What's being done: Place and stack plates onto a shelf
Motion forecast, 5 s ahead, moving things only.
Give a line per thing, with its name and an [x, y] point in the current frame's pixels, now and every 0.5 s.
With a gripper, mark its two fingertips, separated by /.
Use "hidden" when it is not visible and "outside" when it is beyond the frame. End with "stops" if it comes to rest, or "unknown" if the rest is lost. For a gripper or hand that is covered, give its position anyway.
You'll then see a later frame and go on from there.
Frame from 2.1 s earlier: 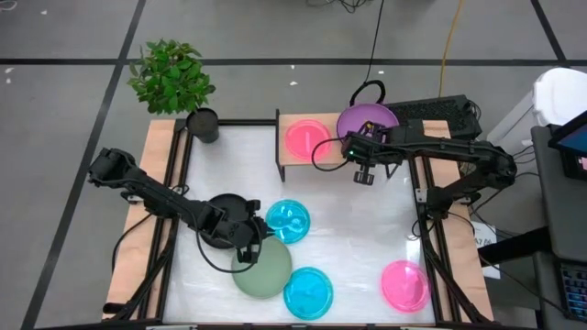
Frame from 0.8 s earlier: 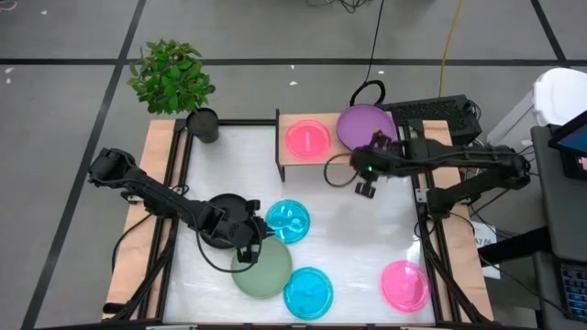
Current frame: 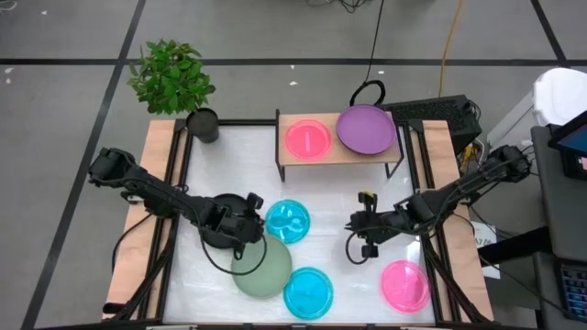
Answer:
translucent blue plate: [287, 221] [287, 221] [287, 221] [287, 221] [287, 221] [288, 220] [291, 217] [297, 212] [304, 208] [311, 199] [313, 176]
robot's left gripper: [265, 221]/[264, 223] [267, 221]/[264, 224] [268, 221]/[262, 225] [268, 219]/[262, 222] [270, 221]/[264, 224] [269, 223]/[267, 223] [271, 222]/[271, 222] [277, 217]/[276, 217] [283, 217]/[283, 217] [290, 209]/[289, 209] [291, 189]/[291, 189]

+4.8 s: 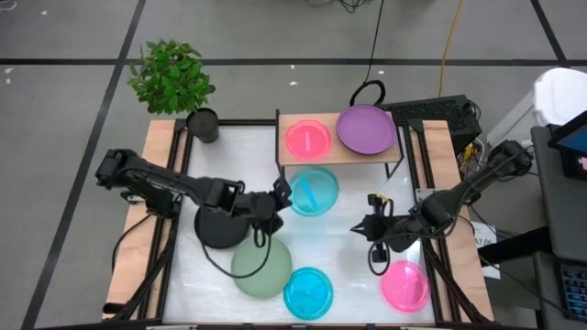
translucent blue plate: [313, 191] [313, 155] [313, 134] [313, 134] [311, 136] stops
robot's left gripper: [292, 202]/[291, 202] [294, 164]/[294, 164] [297, 152]/[297, 152] [296, 149]/[296, 149] [297, 146]/[295, 151] [294, 149]/[293, 154] [288, 161]/[288, 167] [263, 220]/[262, 225] [250, 258]/[249, 264] [241, 283]/[238, 289] [233, 294]/[230, 300]
robot's right gripper: [350, 229]/[350, 229] [354, 222]/[354, 222] [354, 220]/[354, 220] [354, 220]/[354, 220] [354, 220]/[354, 220] [354, 220]/[354, 220] [353, 221]/[353, 221] [348, 227]/[348, 227] [333, 247]/[333, 247] [316, 269]/[316, 269] [308, 270]/[308, 270]

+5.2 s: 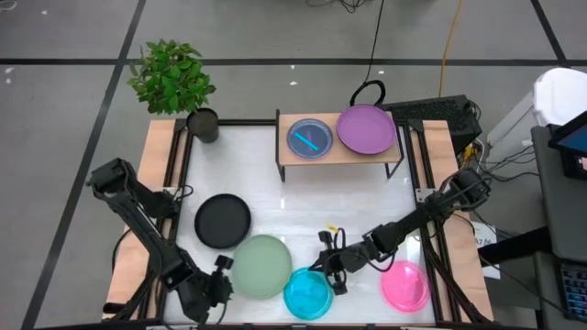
green plate: [261, 266] [261, 266] [261, 266] [262, 264] [273, 255] [289, 240] [296, 236] [300, 236] [305, 231] [318, 229] [331, 220]
robot's left gripper: [233, 294]/[230, 300] [240, 283]/[234, 297] [244, 279]/[238, 287] [241, 282]/[240, 283] [251, 273]/[250, 274] [268, 254]/[267, 255] [273, 250]/[272, 250] [279, 249]/[278, 250] [292, 246]/[286, 258] [286, 241]/[282, 257] [286, 238]/[284, 254]
robot's right gripper: [307, 269]/[307, 269] [305, 265]/[305, 265] [305, 262]/[305, 262] [304, 259]/[304, 259] [298, 252]/[298, 251] [314, 257]/[311, 250] [321, 245]/[318, 240] [323, 249]/[323, 249] [322, 250]/[322, 250] [332, 256]/[332, 256] [347, 248]/[347, 248]

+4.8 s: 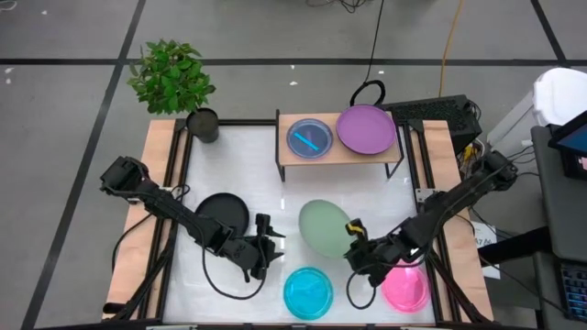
green plate: [327, 228] [337, 204] [345, 156] [358, 122] [364, 120] stops
robot's left gripper: [285, 237]/[283, 254] [286, 236]/[285, 253] [286, 234]/[286, 251] [285, 234]/[286, 251] [286, 232]/[287, 248] [286, 232]/[287, 248] [286, 232]/[287, 248] [286, 232]/[287, 248] [286, 234]/[287, 250] [282, 253]/[279, 269] [277, 273]/[271, 289]
robot's right gripper: [343, 255]/[342, 255] [352, 233]/[352, 233] [354, 197]/[354, 197] [367, 148]/[367, 148] [369, 148]/[369, 148] [369, 147]/[369, 146] [370, 148]/[370, 147] [372, 148]/[373, 142] [369, 159]/[370, 151] [355, 196]/[356, 188] [352, 231]/[353, 222]

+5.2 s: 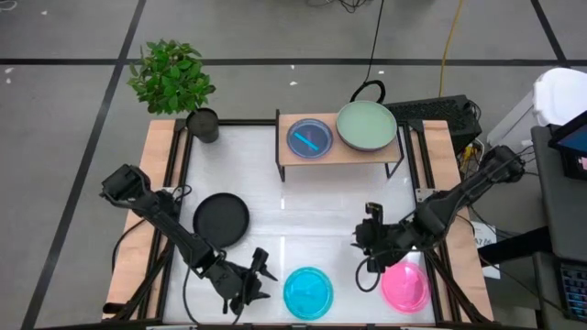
translucent blue plate: [308, 293] [308, 293] [308, 293] [310, 283] [312, 271] [307, 253] [305, 225] [308, 190] [311, 156] [313, 138] [314, 134]
robot's left gripper: [277, 281]/[270, 297] [288, 292]/[278, 302] [291, 290]/[283, 295] [287, 290]/[285, 291] [290, 284]/[290, 284] [286, 265]/[286, 265] [282, 240]/[282, 240] [297, 204]/[297, 205] [298, 175]/[297, 176] [298, 159]/[298, 159] [301, 152]/[301, 152]
robot's right gripper: [351, 243]/[351, 234] [348, 247]/[348, 239] [349, 246]/[349, 238] [349, 246]/[349, 238] [349, 245]/[349, 237] [355, 237]/[356, 229] [353, 229]/[354, 221] [356, 228]/[357, 220] [353, 231]/[355, 223] [350, 235]/[351, 226] [350, 234]/[351, 226]

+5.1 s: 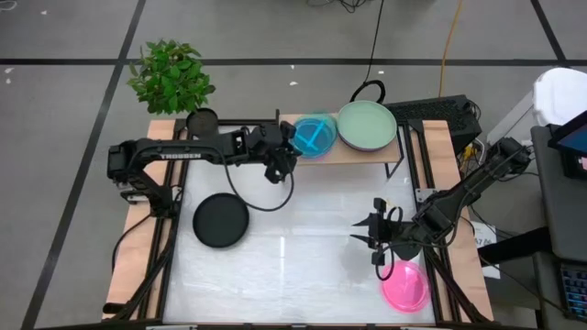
black plate: [221, 220] [221, 220] [221, 220] [221, 220] [221, 220] [221, 220] [221, 220] [221, 220] [222, 220] [230, 225] [252, 234]
robot's left gripper: [300, 152]/[300, 152] [297, 148]/[297, 149] [299, 145]/[298, 153] [299, 150]/[298, 158] [276, 178]/[275, 186] [239, 211]/[238, 220] [232, 237]/[232, 245] [228, 247]/[227, 254] [224, 246]/[224, 251] [224, 248]/[224, 249] [234, 258]/[234, 259]
robot's right gripper: [351, 234]/[351, 226] [352, 234]/[353, 226] [353, 234]/[353, 226] [353, 234]/[353, 226] [355, 236]/[355, 227] [356, 240]/[356, 231] [356, 240]/[356, 232] [355, 241]/[355, 233] [355, 241]/[355, 233] [355, 241]/[354, 233] [343, 246]/[342, 237]

